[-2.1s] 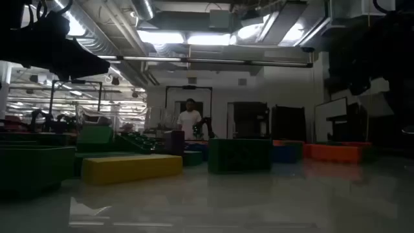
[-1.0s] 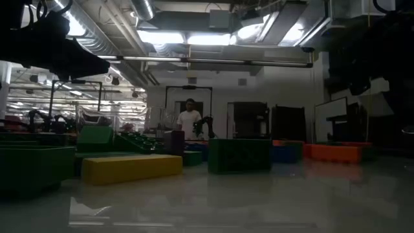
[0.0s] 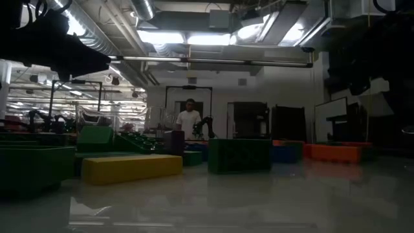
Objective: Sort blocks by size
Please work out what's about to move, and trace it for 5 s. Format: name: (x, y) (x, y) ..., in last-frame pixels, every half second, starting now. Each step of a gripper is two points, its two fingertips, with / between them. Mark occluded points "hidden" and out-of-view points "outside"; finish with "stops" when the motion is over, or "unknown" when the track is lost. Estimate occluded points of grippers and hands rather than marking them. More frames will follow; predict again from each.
small red block: hidden hidden hidden hidden hidden hidden hidden hidden hidden (130, 104) (151, 90)
robot's left gripper: (109, 67)/(110, 61) (109, 64)/(110, 57) (102, 53)/(98, 43) (56, 96)/(53, 90) (42, 120)/(38, 119) (48, 122)/(45, 121) (45, 136)/(42, 137) (44, 141)/(41, 142) (48, 149)/(45, 150) (136, 104)/(138, 99) (151, 96)/(156, 94)
robot's right gripper: (345, 53)/(330, 69) (345, 53)/(330, 69) (345, 53)/(330, 69) (345, 53)/(330, 69) (345, 53)/(330, 69) (345, 53)/(330, 69) (345, 53)/(330, 69) (345, 53)/(330, 69) (345, 52)/(330, 69) (341, 46)/(328, 63) (337, 49)/(326, 65)

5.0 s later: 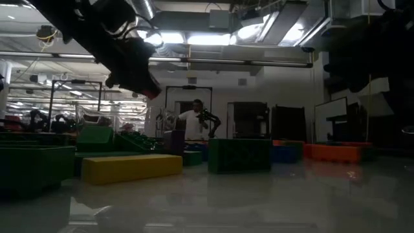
orange brick: (336, 154) (336, 154) (336, 154) (336, 154) (332, 140) (327, 115) (382, 35) hidden hidden hidden hidden
robot's left gripper: (151, 96)/(156, 94) (142, 106)/(151, 105) (142, 107)/(151, 105) (142, 107)/(152, 105) (142, 107)/(152, 105) (142, 107)/(152, 105) (142, 107)/(152, 105) (142, 107)/(152, 104) (142, 107)/(152, 104) (142, 107)/(152, 105) (157, 88)/(165, 82)
robot's right gripper: (337, 49)/(326, 65) (334, 50)/(323, 65) (325, 87)/(323, 100) (322, 136)/(326, 140) (332, 158)/(335, 157) (321, 126)/(322, 131) outside outside outside outside outside

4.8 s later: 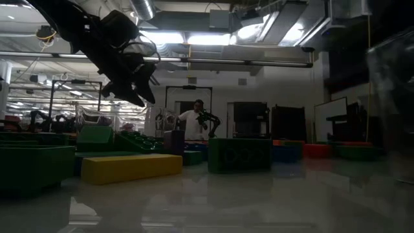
yellow block: hidden hidden hidden hidden hidden hidden (162, 91) (188, 55) (210, 25) (210, 22) (231, 17)
robot's left gripper: (145, 105)/(155, 102) (157, 62)/(158, 52) (125, 73)/(109, 63) (118, 116)/(95, 117) (117, 144)/(91, 150) (111, 150)/(98, 153) (164, 98)/(158, 95) (208, 43)/(205, 35) (212, 36)/(209, 29) (211, 34)/(208, 26) (210, 32)/(205, 18)
robot's right gripper: outside outside outside/(354, 22) outside/(329, 24) outside/(323, 16) outside/(318, 13) outside/(283, 9) outside/(251, 1) outside/(226, 17) (214, 10)/(216, 20) outside/(226, 12)

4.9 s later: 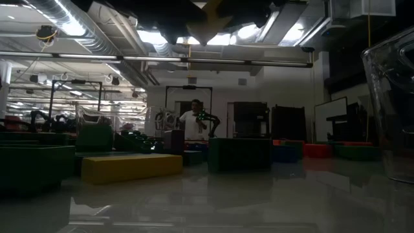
yellow block: (210, 21) (318, 3) hidden hidden hidden hidden hidden hidden hidden hidden hidden
green studded brick: (139, 144) (139, 144) (139, 144) (139, 145) (140, 145) (140, 146) (145, 144) (156, 138) (175, 104) (195, 38) (205, 1)
green block: (95, 138) (95, 138) (95, 138) (94, 139) (91, 142) (88, 144) (86, 145) stops
robot's left gripper: (211, 31)/(205, 19) (204, 44)/(198, 31) (189, 66)/(181, 55) (148, 104)/(140, 96) (152, 104)/(134, 100) (150, 136)/(127, 135) (145, 152)/(120, 153) (141, 152)/(126, 154) (175, 101)/(164, 96) (220, 34)/(216, 16) outside
robot's right gripper: (219, 5)/(218, 15) outside outside outside outside outside outside outside outside outside outside

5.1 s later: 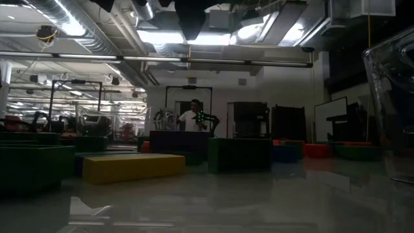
green studded brick: (206, 0) (206, 0) (206, 0) (215, 0) (249, 0) hidden hidden hidden hidden hidden hidden
dark green brick: (27, 142) (27, 142) (27, 142) (27, 142) (27, 142) (27, 142) (27, 142) (27, 142) (27, 142) (27, 142) (49, 143)
green block: (84, 145) (84, 145) (84, 145) (84, 145) (84, 145) (84, 145) (84, 145) (84, 145) (84, 145) (84, 145) (104, 145)
robot's left gripper: outside outside outside outside (223, 26)/(219, 5) (145, 104)/(136, 93) (67, 126)/(51, 116) (26, 130)/(12, 123) (38, 132)/(28, 127) (46, 146)/(37, 143) (62, 145)/(59, 143)
robot's right gripper: outside outside outside outside outside outside outside outside outside outside outside/(377, 25)

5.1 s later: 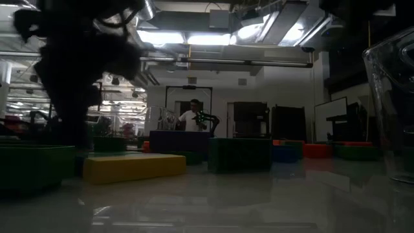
dark green brick: (55, 144) (186, 63) (212, 33) (227, 16) (230, 12) (280, 6) hidden hidden hidden hidden hidden
green block: (109, 145) (141, 146) stops
robot's left gripper: (79, 137)/(76, 135) (200, 55)/(199, 47) (229, 13)/(228, 4) outside outside (231, 21)/outside (199, 63)/(191, 44) (119, 115)/(110, 105) (58, 143)/(47, 142) (57, 157)/(50, 158) (78, 156)/(76, 155)
robot's right gripper: outside/(350, 24) outside/(292, 3) outside/(258, 8) outside/(241, 2) outside outside outside outside outside outside outside/(369, 31)

